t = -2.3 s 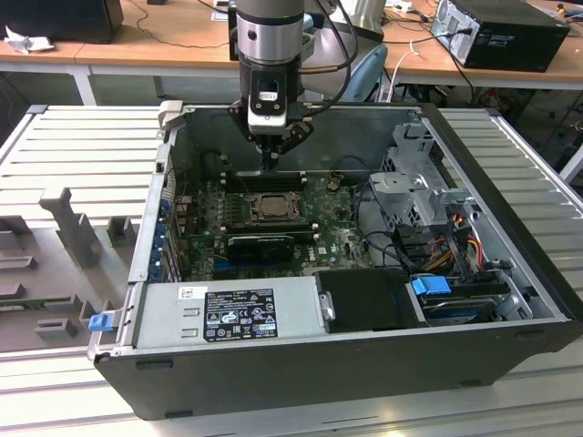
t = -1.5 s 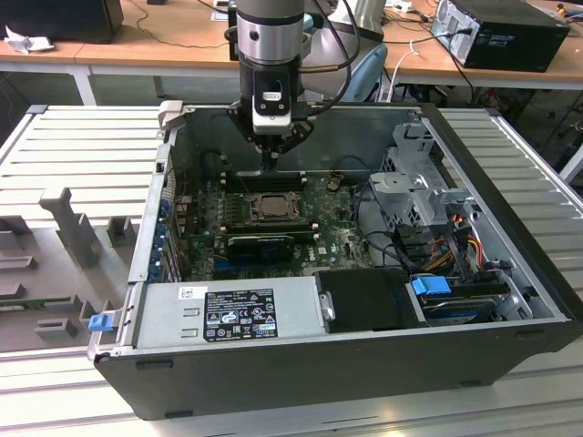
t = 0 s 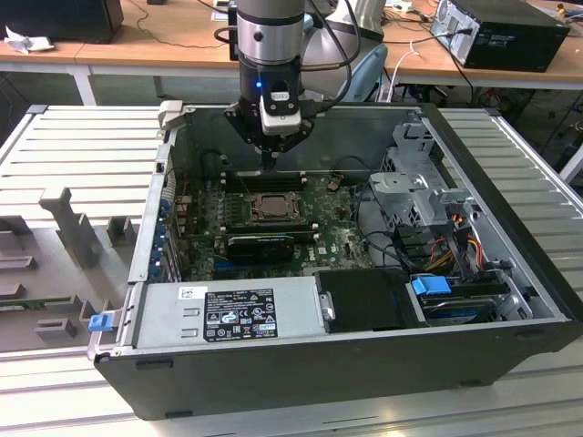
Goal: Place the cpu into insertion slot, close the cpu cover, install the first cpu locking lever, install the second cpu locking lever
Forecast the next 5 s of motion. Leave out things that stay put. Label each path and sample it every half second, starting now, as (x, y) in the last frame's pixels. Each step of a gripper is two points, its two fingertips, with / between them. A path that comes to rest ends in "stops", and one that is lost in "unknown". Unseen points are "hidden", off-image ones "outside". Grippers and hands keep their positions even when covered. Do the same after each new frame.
gripper: (268, 169)/(268, 169) (268, 169)/(267, 169) (267, 169)/(267, 169) (266, 169)/(266, 169) (266, 169)/(265, 169) (265, 170)/(265, 170) (259, 170)/(259, 170) (259, 173)/(259, 173) (260, 176)/(260, 176) (255, 176)/(254, 176) (237, 178)/(236, 178)

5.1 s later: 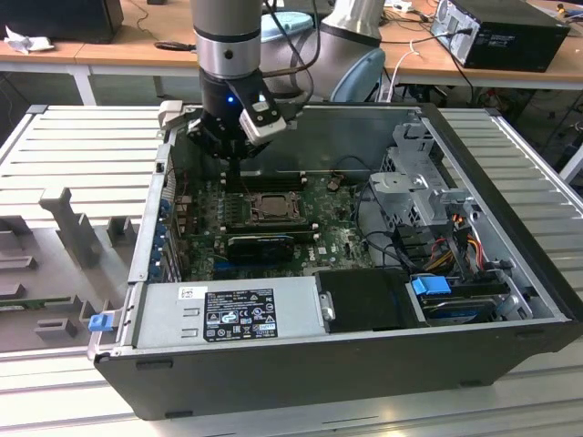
metal cpu locking lever: (240, 179) (240, 179) (241, 179) (241, 179) (242, 179) (244, 179) (245, 179) (247, 179) (248, 179) (249, 179) (260, 182)
gripper: (234, 178)/(233, 178) (224, 180)/(224, 180) (224, 176)/(224, 176) (226, 174)/(226, 174) (229, 174)/(229, 174) (232, 174)/(232, 174) (236, 174)/(235, 174) (238, 174)/(238, 174) (241, 174)/(240, 174) stops

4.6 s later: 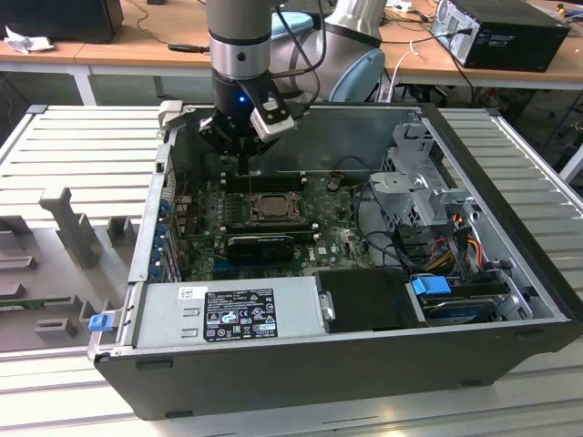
metal cpu locking lever: (250, 179) (262, 183) (270, 185) stops
gripper: (243, 174)/(243, 174) (246, 174)/(245, 174) (248, 174)/(247, 174) (250, 174)/(250, 174) (254, 175)/(254, 175) (256, 173)/(256, 173) (256, 176)/(256, 176) (260, 180)/(260, 180) (264, 181)/(264, 181) (269, 180)/(269, 180) (274, 181)/(273, 181)

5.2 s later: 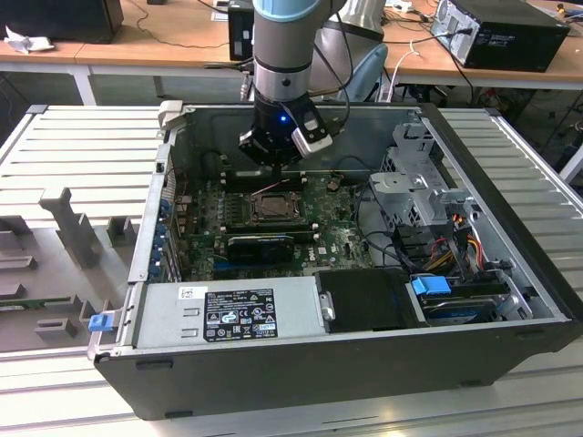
gripper: (275, 181)/(275, 181) (276, 182)/(276, 182) (277, 182)/(277, 182) (278, 182)/(278, 182) (281, 184)/(280, 184) (281, 186)/(280, 186) (281, 187)/(280, 187) (281, 189)/(281, 189) (281, 190)/(281, 190) stops

